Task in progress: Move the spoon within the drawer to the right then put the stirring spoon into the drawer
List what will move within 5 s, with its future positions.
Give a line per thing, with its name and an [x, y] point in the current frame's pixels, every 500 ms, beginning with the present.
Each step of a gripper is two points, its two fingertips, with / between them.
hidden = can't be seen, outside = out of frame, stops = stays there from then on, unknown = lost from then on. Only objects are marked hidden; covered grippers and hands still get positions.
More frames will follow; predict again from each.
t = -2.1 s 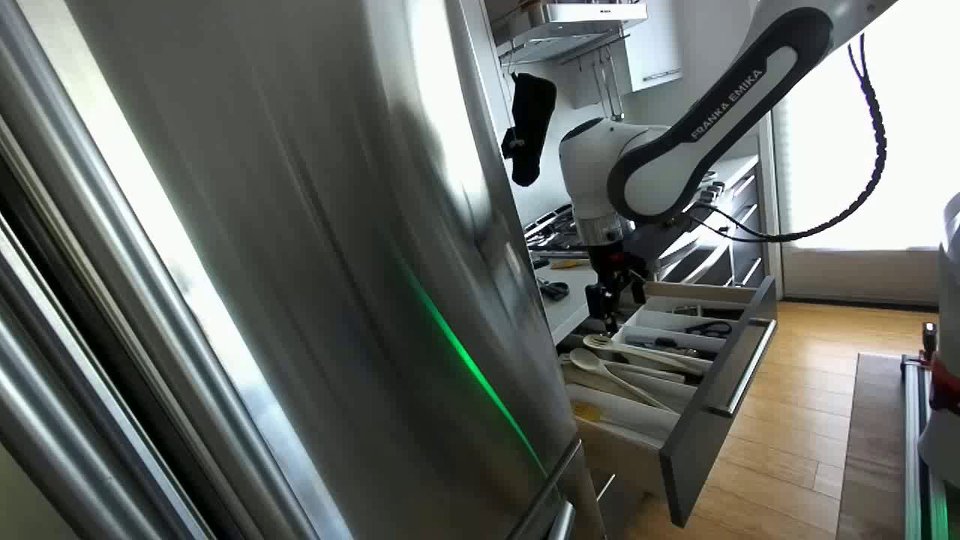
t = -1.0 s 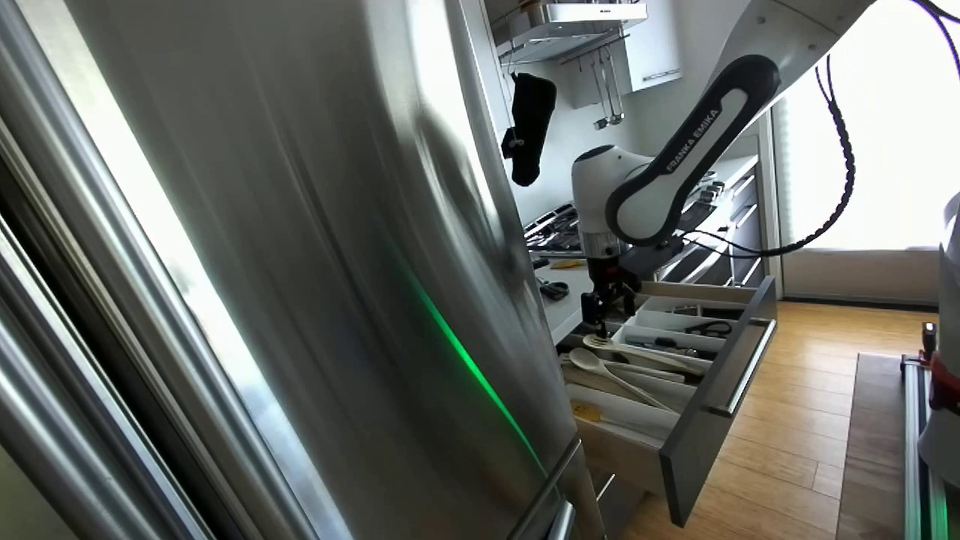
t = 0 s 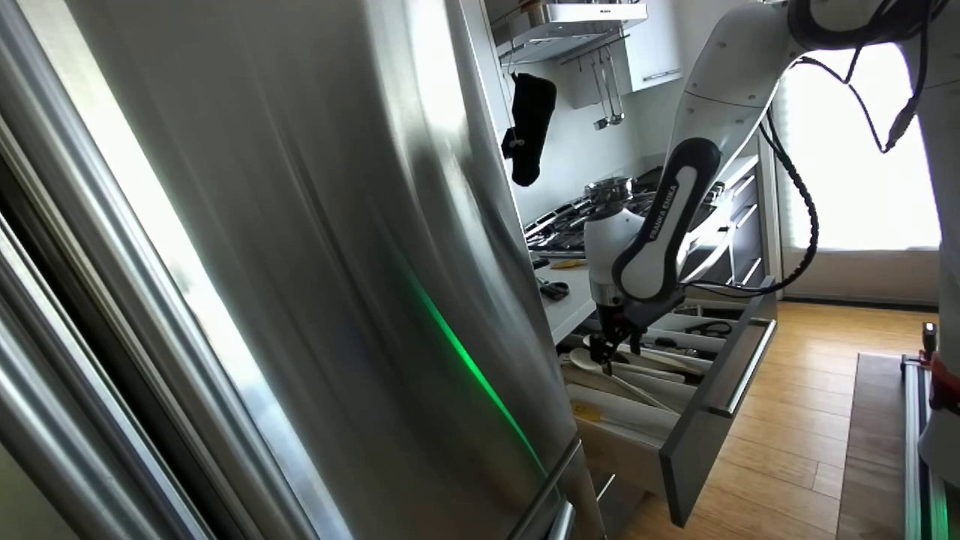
pale wooden spoon: [618, 380] [618, 380] [618, 380] [618, 380] [618, 380] [618, 378] [617, 372] [622, 362] [637, 351] [646, 345] [642, 344]
gripper: [633, 354]/[608, 373] [635, 353]/[609, 372] [629, 364]/[612, 376] [626, 372]/[607, 386] [618, 380]/[610, 386] [616, 379]/[612, 383] [609, 369]/[605, 371] [618, 363]/[614, 365] [635, 346]/[632, 348] [647, 342]/[643, 344] [639, 337]/[636, 339]

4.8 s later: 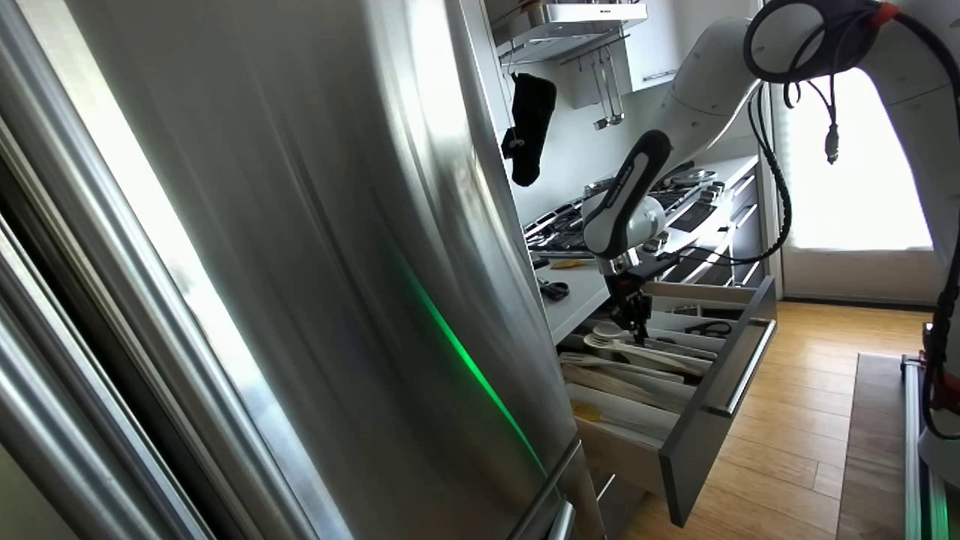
gripper: [644, 340]/[641, 342] [634, 336]/[631, 339] [634, 345]/[632, 348] [636, 346]/[634, 349] [637, 338]/[629, 350] [634, 322]/[615, 339] [639, 312]/[615, 329] [648, 312]/[623, 331] [648, 311]/[623, 330] [636, 280]/[615, 300] [649, 241]/[630, 259]

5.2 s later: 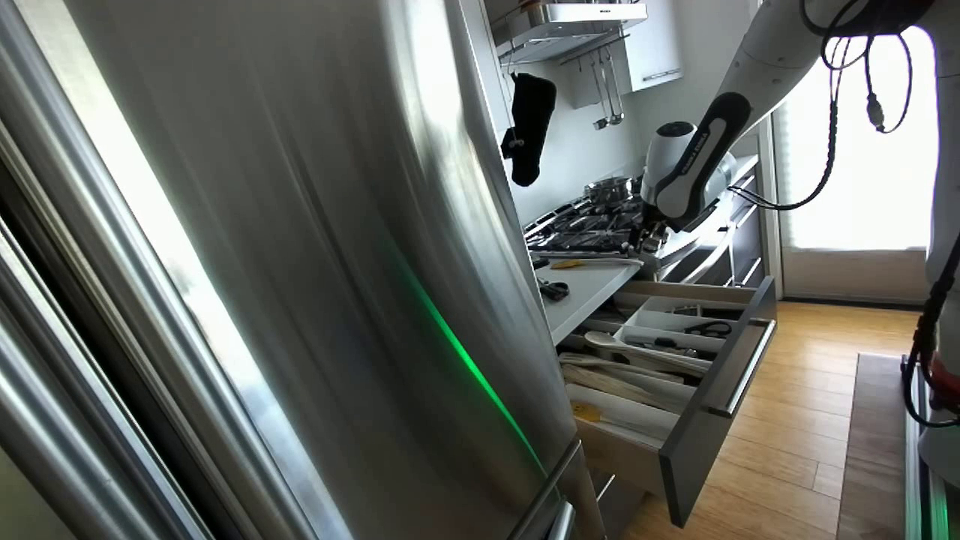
stirring spoon with yellow head: [593, 262] [593, 262] [593, 262] [593, 262] [593, 262] [593, 262] [593, 262] [593, 262] [595, 256] [600, 243] [605, 234]
gripper: [657, 235]/[637, 252] [654, 235]/[634, 251] [638, 234]/[621, 249] [644, 230]/[627, 244] [633, 237]/[617, 249] [621, 244]/[606, 256] [615, 256]/[606, 262] [614, 259]/[606, 265] [612, 262]/[609, 264] [610, 247]/[606, 249] [613, 234]/[608, 236]

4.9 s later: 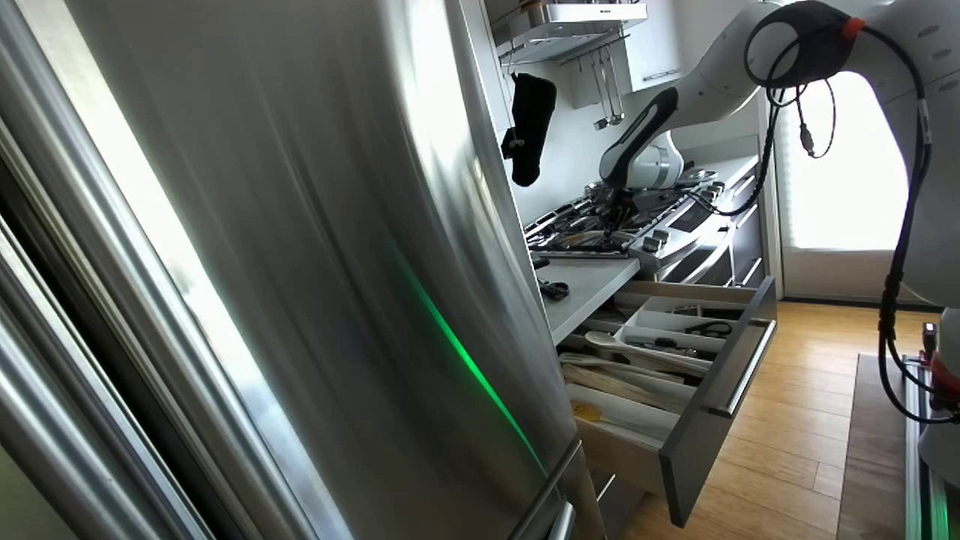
stirring spoon with yellow head: [605, 233] [608, 240] [612, 248] [599, 266] [596, 278] [594, 294] [615, 323] [625, 340] [626, 356] [625, 366] [624, 370]
gripper: [611, 235]/[606, 237] [634, 232]/[629, 234] [623, 244]/[617, 248] [609, 270]/[604, 274] [612, 267]/[607, 271] [606, 286]/[601, 291] [629, 318]/[625, 324] [643, 333]/[640, 339] [648, 351]/[645, 357] [640, 362]/[637, 368] [638, 366]/[635, 372]

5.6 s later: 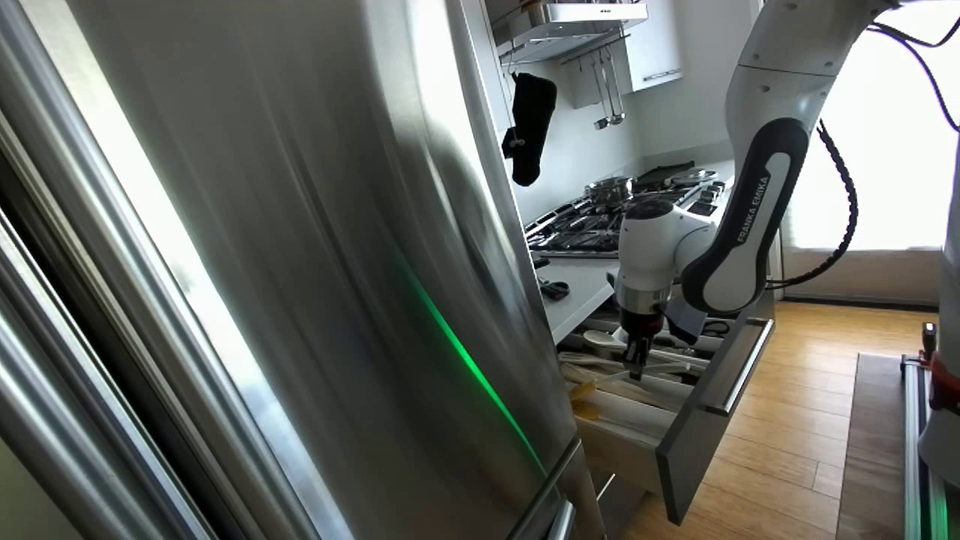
gripper: [637, 372]/[634, 378] [637, 374]/[631, 387] [635, 362]/[622, 388] [651, 371]/[642, 395] [657, 356]/[647, 378] [658, 358]/[644, 383] [655, 372]/[640, 397] [648, 389]/[641, 400] [644, 391]/[641, 396] [645, 377]/[641, 382] [638, 365]/[635, 371]

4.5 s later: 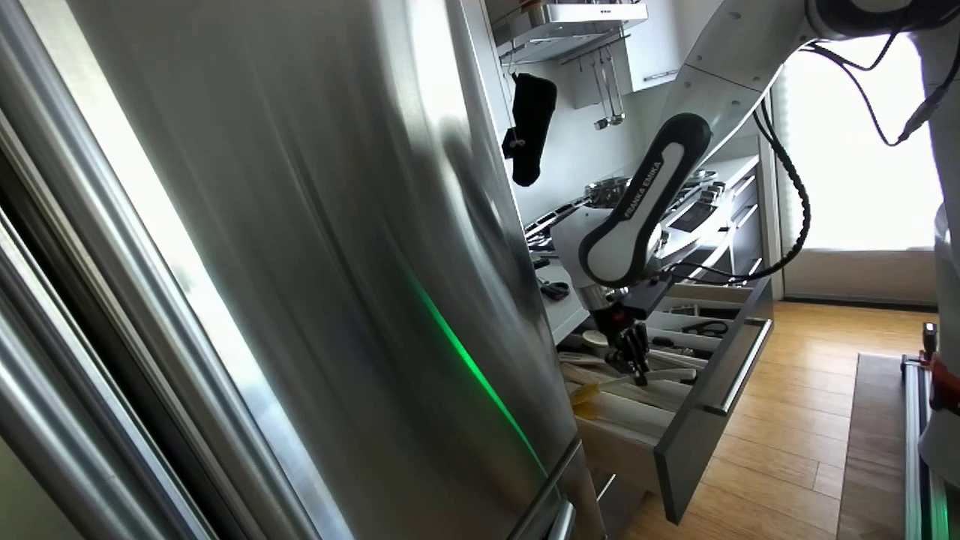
pale wooden spoon: [639, 349] [639, 349] [639, 349] [639, 349] [644, 351] [652, 353] [659, 355] stops
stirring spoon with yellow head: [624, 380] [619, 368] [612, 374] [610, 386] [613, 396] [620, 404] [626, 413] stops
grey utensil drawer: [666, 382] [666, 382] [666, 382] [666, 382] [670, 384] [677, 387] [683, 390] stops
gripper: [645, 378]/[642, 383] [639, 365]/[636, 371] [622, 371]/[619, 377] [617, 385]/[613, 390] [625, 403]/[622, 408] [633, 414]/[630, 421] [648, 418]/[646, 424] [647, 409]/[639, 427] [622, 345]/[602, 368] [630, 281]/[613, 302] [650, 239]/[636, 255]

